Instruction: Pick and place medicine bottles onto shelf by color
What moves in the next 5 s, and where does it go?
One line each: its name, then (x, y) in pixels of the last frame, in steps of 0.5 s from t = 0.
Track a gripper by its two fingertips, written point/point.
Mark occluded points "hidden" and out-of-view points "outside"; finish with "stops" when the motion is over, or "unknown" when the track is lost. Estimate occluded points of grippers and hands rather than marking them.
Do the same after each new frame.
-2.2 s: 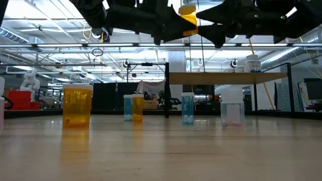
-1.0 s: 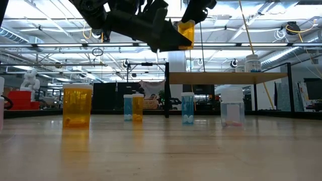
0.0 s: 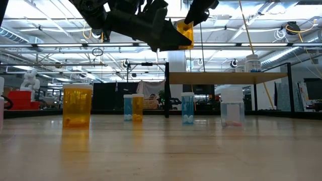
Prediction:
small amber pill bottle: (185, 34) (185, 35) (185, 36) (186, 36) (191, 33) (202, 21) (210, 27) (220, 45) (219, 57) (220, 67) (221, 70)
robot's left gripper: (188, 48)/(191, 44) (188, 49)/(191, 46) (188, 49)/(191, 46) (187, 49)/(191, 45) (183, 47)/(188, 41) (177, 49)/(181, 43) (178, 48)/(181, 42) (178, 47)/(181, 41) stops
robot's right gripper: (185, 24)/(184, 31) (185, 24)/(184, 31) (184, 25)/(184, 31) (185, 25)/(184, 31) (189, 20)/(189, 27) (203, 8)/(203, 15) (209, 18)/(212, 21) (217, 41)/(222, 42) (215, 51)/(220, 53) (217, 66)/(223, 67) (217, 66)/(223, 67)

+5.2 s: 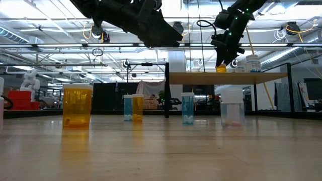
robot's left gripper: (179, 46)/(182, 40) (179, 46)/(182, 39) (179, 46)/(182, 39) (179, 46)/(182, 39) (179, 46)/(182, 39) (171, 18)/(173, 7) (137, 22)/(134, 10) (90, 49)/(78, 42) (84, 78)/(70, 76) (80, 98)/(69, 98) (85, 103)/(77, 104)
robot's right gripper: (217, 66)/(223, 67) (217, 66)/(223, 67) (217, 66)/(224, 67) (215, 60)/(223, 61) (210, 28)/(216, 34) (210, 16)/(211, 26) (215, 19)/(210, 31) (215, 15)/(209, 28) stops

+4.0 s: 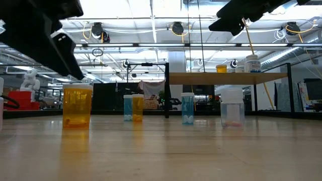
large amber pill bottle: (77, 106) (78, 106) (79, 106) (82, 104) (92, 96) (95, 99) (92, 105) (91, 106) (91, 106) (92, 106) (104, 106)
robot's left gripper: (84, 78)/(70, 76) (80, 98)/(69, 98) (85, 103)/(77, 104) (91, 97)/(83, 96) (105, 83)/(100, 79) (102, 91)/(97, 90) (100, 98)/(95, 98) (97, 94)/(89, 93) (80, 98)/(71, 99) (83, 99)/(79, 99) (94, 102)/(91, 102)
robot's right gripper: (216, 16)/(209, 29) (216, 16)/(209, 29) (216, 15)/(209, 28) (215, 16)/(209, 29) (194, 7)/(191, 21) (152, 29)/(155, 41) (118, 55)/(127, 65) (105, 62)/(116, 70) (97, 52)/(109, 62) (90, 52)/(103, 63) (97, 64)/(109, 74)

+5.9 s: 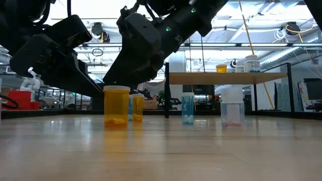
large amber pill bottle: (116, 106) (116, 106) (116, 106) (126, 94) (129, 61) (117, 48) (117, 52) (117, 56) (117, 60) (118, 63) (118, 65)
robot's left gripper: (105, 97)/(102, 98) (106, 97)/(103, 97) (107, 95)/(104, 95) (105, 97)/(102, 96) (121, 74)/(116, 65) (123, 69)/(118, 58) (123, 67)/(120, 60) (123, 71)/(120, 66) (121, 77)/(119, 73) (121, 79)/(119, 76) (121, 80)/(119, 77)
robot's right gripper: (104, 82)/(114, 89) (109, 88)/(117, 95) (111, 90)/(116, 94) (121, 75)/(124, 82) (125, 42)/(128, 53) (114, 27)/(118, 41) (114, 27)/(118, 41) (116, 31)/(121, 45) (118, 41)/(126, 54) (112, 43)/(120, 54) (112, 46)/(120, 57)

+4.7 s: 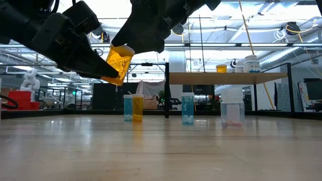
large amber pill bottle: (118, 64) (118, 65) (118, 65) (130, 65) (159, 37) (182, 22) (194, 31) (208, 39) (220, 47) (226, 57) (229, 64)
robot's left gripper: (121, 80)/(119, 77) (121, 80)/(119, 77) (121, 80)/(119, 77) (120, 79)/(117, 74) (120, 80)/(117, 74) (122, 79)/(120, 75) (126, 77)/(125, 73) (129, 76)/(131, 70) (131, 76)/(133, 71) stops
robot's right gripper: (113, 45)/(120, 55) (113, 47)/(121, 58) (114, 49)/(120, 57) (123, 52)/(128, 61) (156, 22)/(158, 31) (180, 9)/(181, 18) (192, 22)/(193, 27) (204, 30)/(206, 33) (217, 41)/(220, 42) (221, 52)/(226, 53) (225, 60)/(229, 60)

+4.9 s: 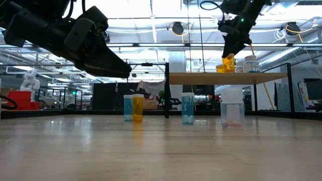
robot's left gripper: (130, 77)/(132, 72) (130, 78)/(131, 74) (130, 78)/(131, 74) (130, 78)/(131, 73) (130, 78)/(131, 73) (130, 78)/(131, 73) (130, 78)/(131, 73) (130, 78)/(131, 73) (128, 69)/(128, 61) (108, 50)/(99, 39) (96, 18)/outside
robot's right gripper: (223, 58)/(228, 59) (224, 60)/(229, 60) (224, 63)/(229, 63) (224, 63)/(230, 63) (224, 63)/(229, 63) (223, 62)/(229, 63) (221, 61)/(228, 62) (217, 45)/(223, 47) (216, 9)/(218, 17) outside/(219, 12) (245, 3)/(233, 26)

